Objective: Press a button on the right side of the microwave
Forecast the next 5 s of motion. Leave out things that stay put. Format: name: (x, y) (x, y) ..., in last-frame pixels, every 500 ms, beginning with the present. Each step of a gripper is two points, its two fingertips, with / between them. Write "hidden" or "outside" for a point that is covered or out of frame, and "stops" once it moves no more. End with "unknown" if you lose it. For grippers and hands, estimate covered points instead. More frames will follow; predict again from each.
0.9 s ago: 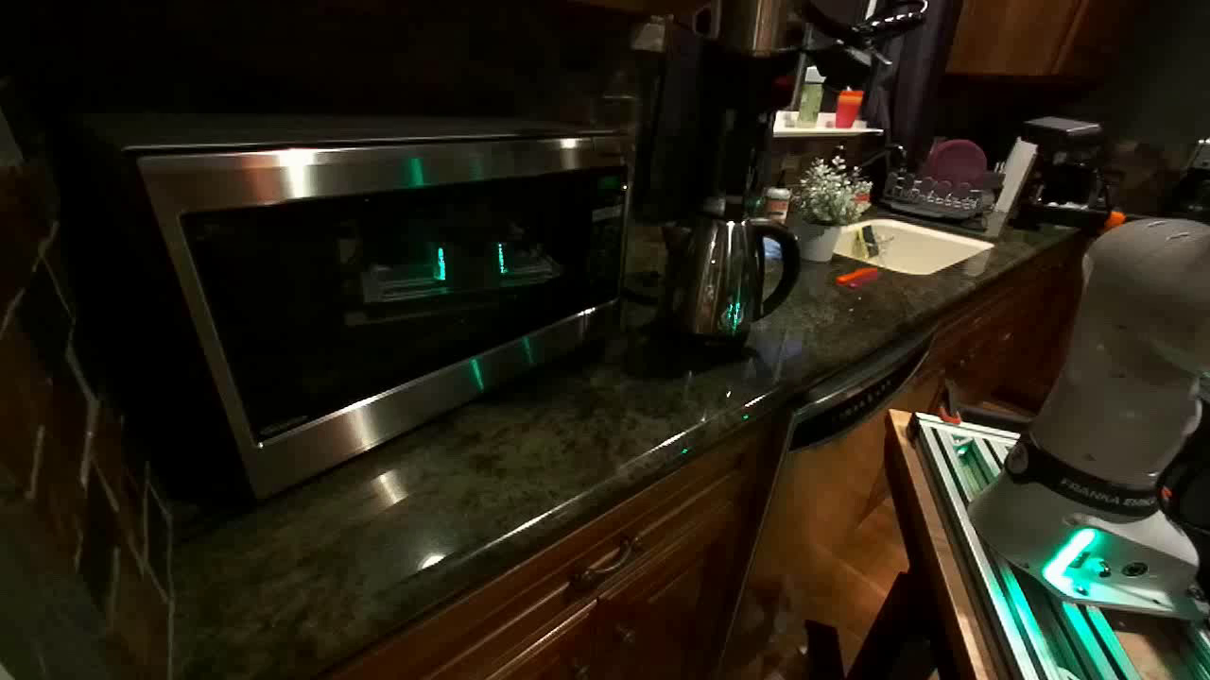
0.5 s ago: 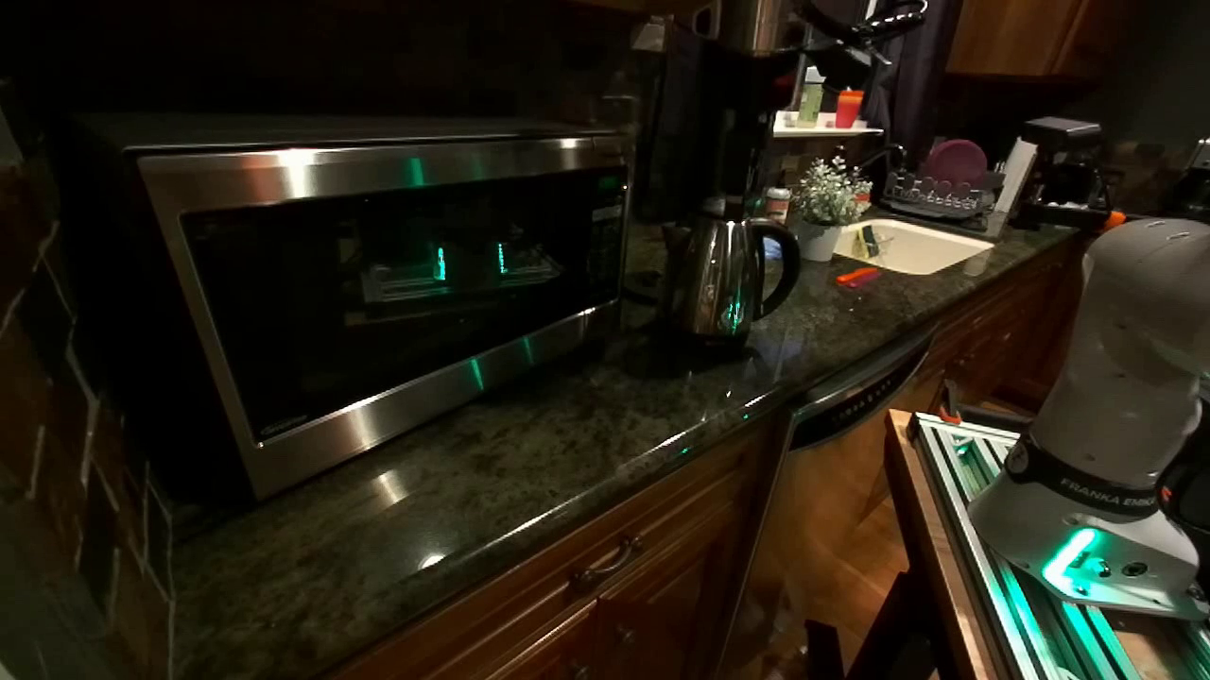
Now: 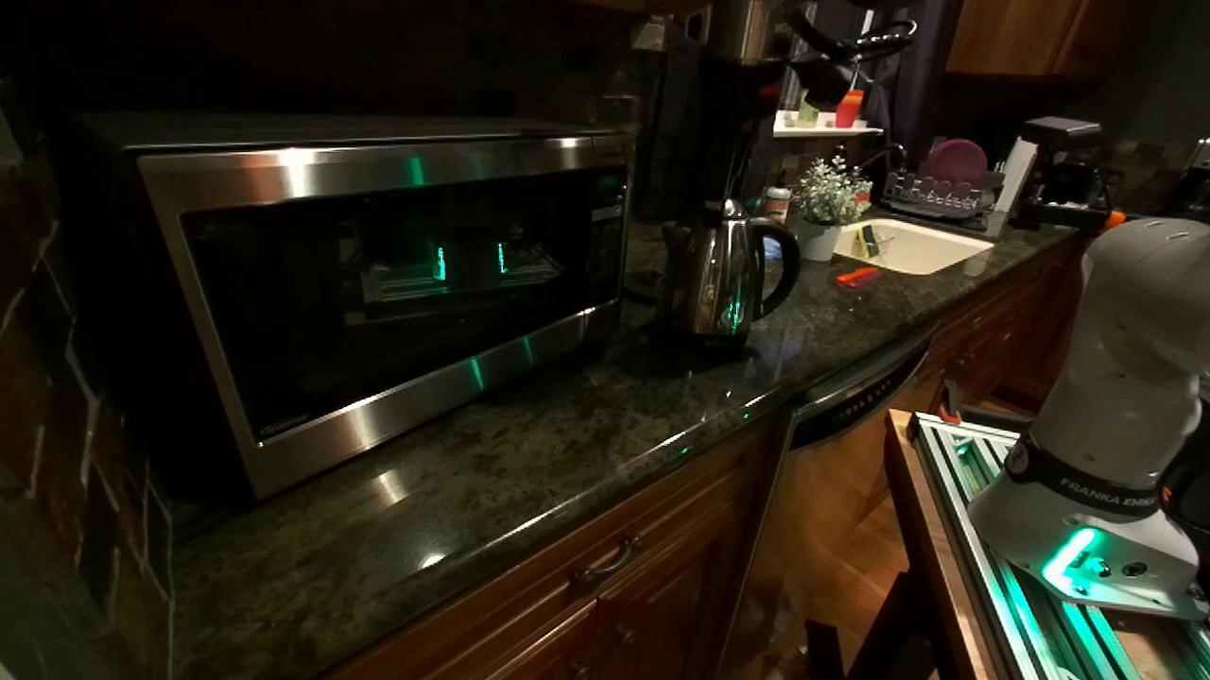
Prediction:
gripper: (731, 197)/(713, 225) (703, 243)/(676, 261) (657, 281)/(648, 285) (627, 303)/(627, 303) (623, 304)/(623, 304) (619, 304)/(618, 304) (615, 296)/(614, 296) (612, 298)/(611, 298) (605, 301)/(605, 302) stops

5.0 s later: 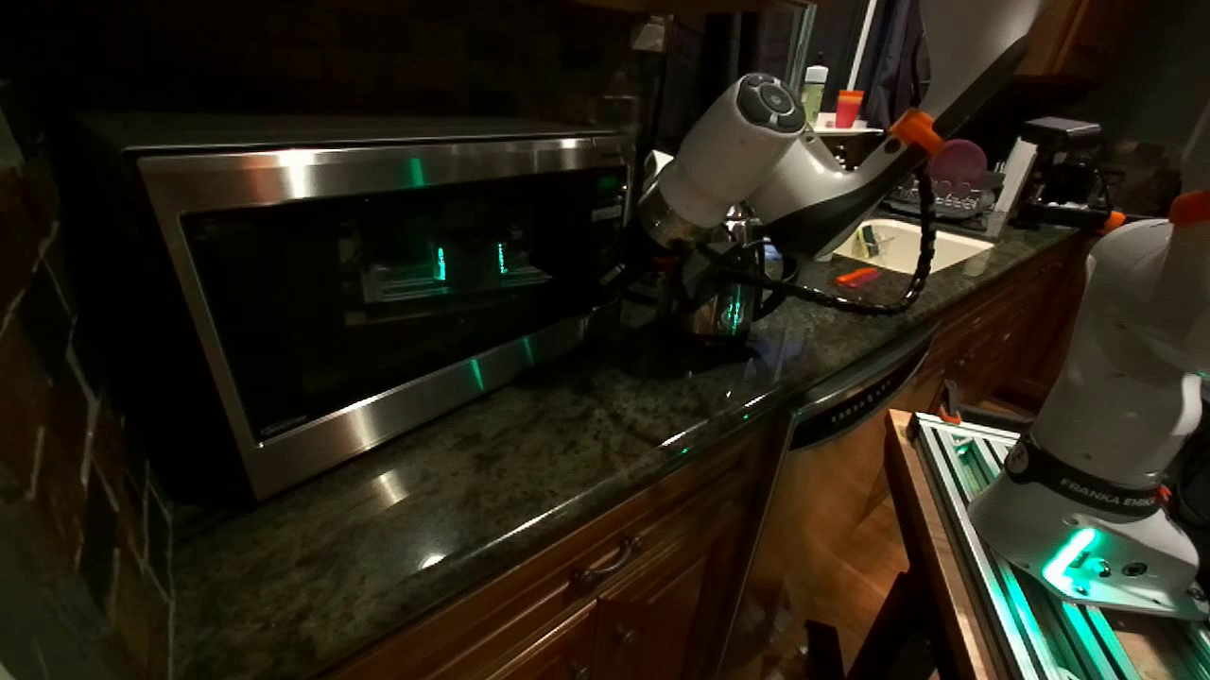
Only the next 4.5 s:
gripper: (601, 297)/(600, 297) (597, 314)/(597, 314) (596, 314)/(595, 314) (590, 307)/(590, 307) (596, 300)/(596, 300) (597, 301)/(597, 301) (599, 300)/(598, 301) (597, 298)/(597, 299) (607, 317)/(606, 317) (627, 319)/(624, 322)

